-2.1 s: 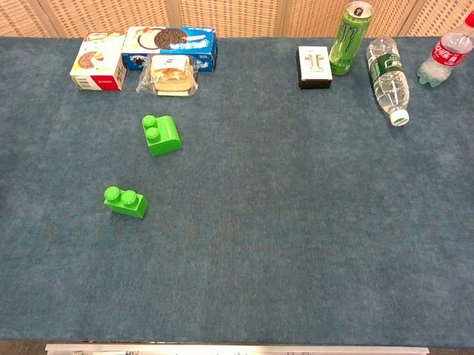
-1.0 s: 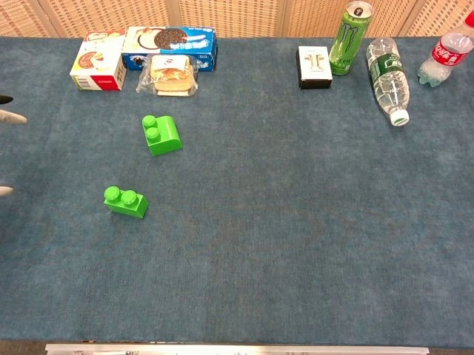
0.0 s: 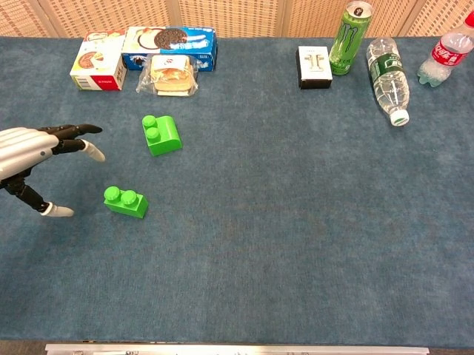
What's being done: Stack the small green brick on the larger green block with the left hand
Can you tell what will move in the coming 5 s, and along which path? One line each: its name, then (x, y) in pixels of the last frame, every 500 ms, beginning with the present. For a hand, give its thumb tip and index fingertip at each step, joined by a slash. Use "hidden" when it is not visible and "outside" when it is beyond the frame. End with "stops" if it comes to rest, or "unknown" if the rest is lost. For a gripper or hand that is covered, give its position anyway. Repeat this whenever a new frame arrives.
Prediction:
small green two-stud brick: (127, 203) (127, 203) (127, 203) (127, 203) (126, 203) (124, 203) (115, 195) (103, 176) (106, 154) (115, 143) (136, 144)
white and black five-fingered robot hand: (73, 213)/(104, 160) (92, 217)/(120, 173) (104, 216)/(126, 180) (112, 213)/(128, 184) (116, 214)/(125, 190) (116, 213)/(120, 191) (108, 206)/(110, 184) (96, 188)/(98, 164) (99, 167)/(100, 142) (107, 155)/(108, 130) (128, 157)/(131, 132)

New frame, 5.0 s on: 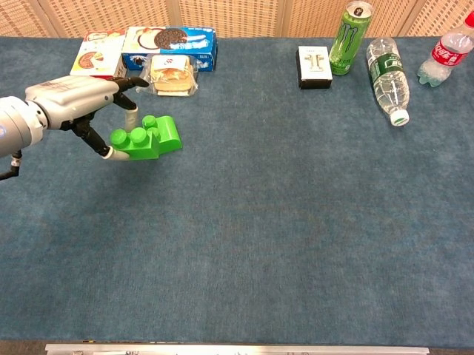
small green two-stud brick: (136, 144) (143, 142) (160, 140) (170, 137) (178, 135) (178, 136) (169, 136) (162, 137) (171, 137) (180, 134) (170, 134)
white and black five-fingered robot hand: (128, 157)/(131, 132) (135, 153)/(138, 129) (153, 152)/(154, 126) (164, 147)/(164, 124) (173, 146)/(171, 122) (173, 147)/(171, 123) (164, 147)/(162, 123) (157, 148)/(155, 124) (166, 148)/(164, 124) (175, 145)/(174, 121) (166, 144)/(163, 120)

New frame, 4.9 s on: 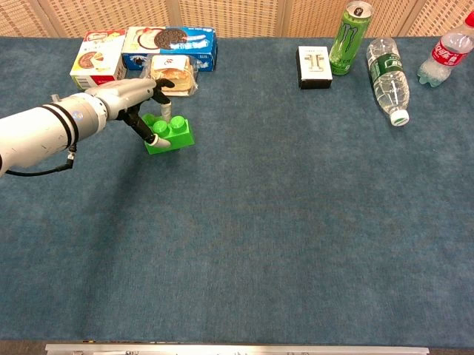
small green two-stud brick: (173, 134) (159, 132) (144, 131) (142, 130) (155, 132) (140, 129) (124, 125) (133, 122) (121, 112) (122, 115) (130, 109)
larger curved green block: (159, 135) (156, 133) (153, 135) (153, 136) (153, 136) (151, 135) (143, 133) stops
white and black five-fingered robot hand: (170, 144)/(167, 121) (154, 143)/(150, 120) (140, 143)/(136, 120) (138, 142)/(134, 118) (151, 143)/(147, 119) (136, 141)/(132, 118) (121, 135)/(116, 112) (129, 132)/(125, 109) (119, 124)/(113, 101) (119, 125)/(112, 103) (127, 120)/(118, 98)

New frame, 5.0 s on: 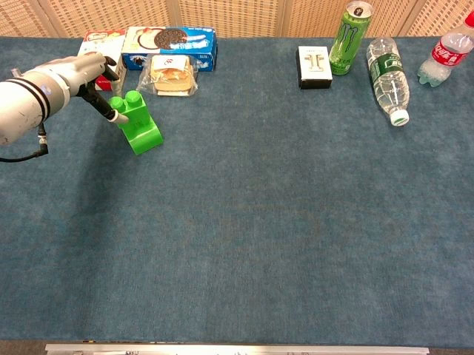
small green two-stud brick: (130, 109) (127, 114) (132, 114) (133, 116) (133, 115) (133, 115) (135, 118) (135, 120) (136, 124) stops
larger curved green block: (143, 133) (143, 134) (144, 135) (145, 136) (145, 138) (145, 138) (145, 138) (146, 138) (147, 141) stops
white and black five-fingered robot hand: (127, 120)/(118, 98) (125, 124)/(116, 102) (128, 125)/(120, 103) (129, 127)/(121, 103) (129, 126)/(125, 100) (131, 126)/(127, 99) (133, 124)/(127, 101) (134, 126)/(128, 104) (135, 132)/(130, 107) (139, 133)/(141, 105) (120, 120)/(127, 70)

